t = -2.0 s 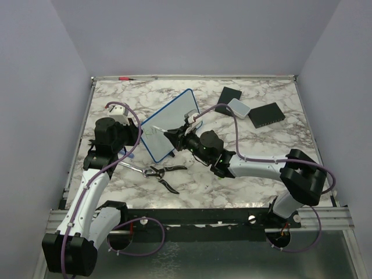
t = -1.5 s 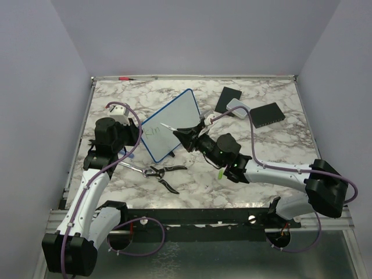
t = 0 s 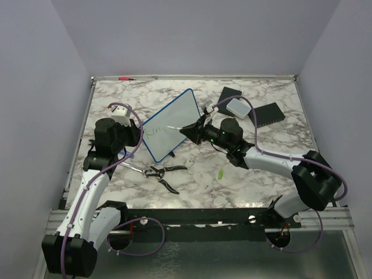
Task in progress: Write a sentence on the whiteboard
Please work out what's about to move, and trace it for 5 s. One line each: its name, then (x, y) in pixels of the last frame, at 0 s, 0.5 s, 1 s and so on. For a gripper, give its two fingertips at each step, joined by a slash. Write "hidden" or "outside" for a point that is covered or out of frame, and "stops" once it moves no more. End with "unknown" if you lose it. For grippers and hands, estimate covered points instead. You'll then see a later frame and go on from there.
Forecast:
robot's right gripper: (181, 130)/(181, 129) (177, 129)/(178, 128) (176, 127)/(177, 127) (175, 128)/(175, 127) (175, 130)/(176, 129) (176, 129)/(177, 128) (176, 125)/(177, 124) (175, 122)/(176, 121) (177, 129)/(178, 128) (180, 124)/(181, 124) (178, 124)/(179, 123)

